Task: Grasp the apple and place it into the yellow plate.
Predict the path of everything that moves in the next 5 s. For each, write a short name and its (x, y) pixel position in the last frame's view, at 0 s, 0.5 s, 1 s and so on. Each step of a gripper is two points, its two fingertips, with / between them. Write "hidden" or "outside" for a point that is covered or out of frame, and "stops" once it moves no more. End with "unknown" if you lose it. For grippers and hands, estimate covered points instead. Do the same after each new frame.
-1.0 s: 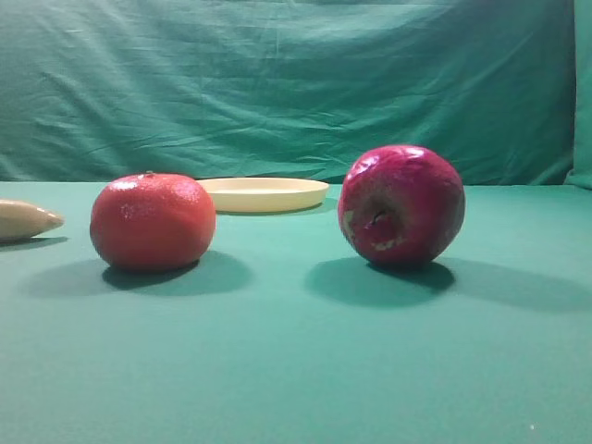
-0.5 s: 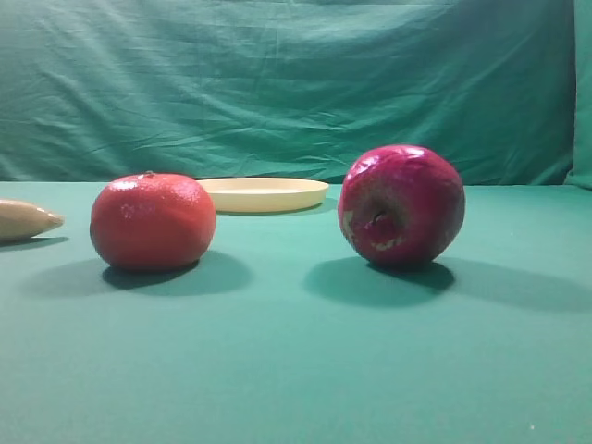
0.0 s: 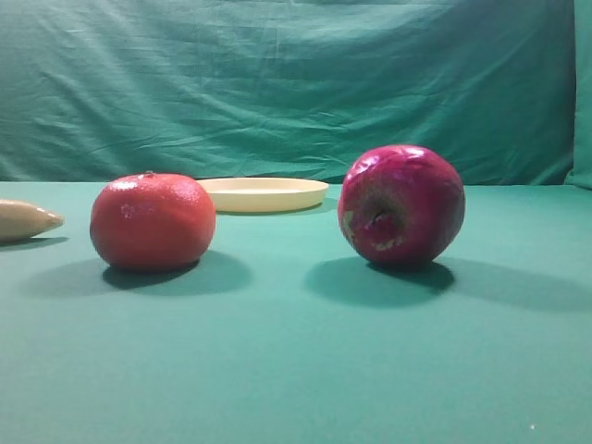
dark red apple: (401, 206) (401, 206) (401, 206) (401, 206) (401, 206) (401, 206) (404, 206) (394, 176) (331, 92) (278, 94) (277, 160)
black robot gripper: outside outside outside outside outside outside (374, 115)/(450, 122) (353, 195)/(437, 170) (297, 111)/(368, 96) (244, 99)/(303, 91) (244, 103)/(303, 99)

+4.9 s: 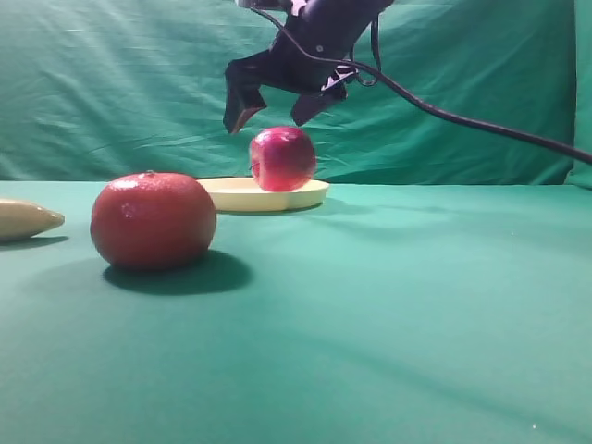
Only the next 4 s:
dark red apple: (282, 159) (259, 163) (263, 165) (270, 165) (271, 166) (273, 165) (275, 165) (277, 165) (267, 166)
black robot gripper: (230, 130)/(298, 124) (288, 17)/(319, 18) outside outside outside outside outside outside outside

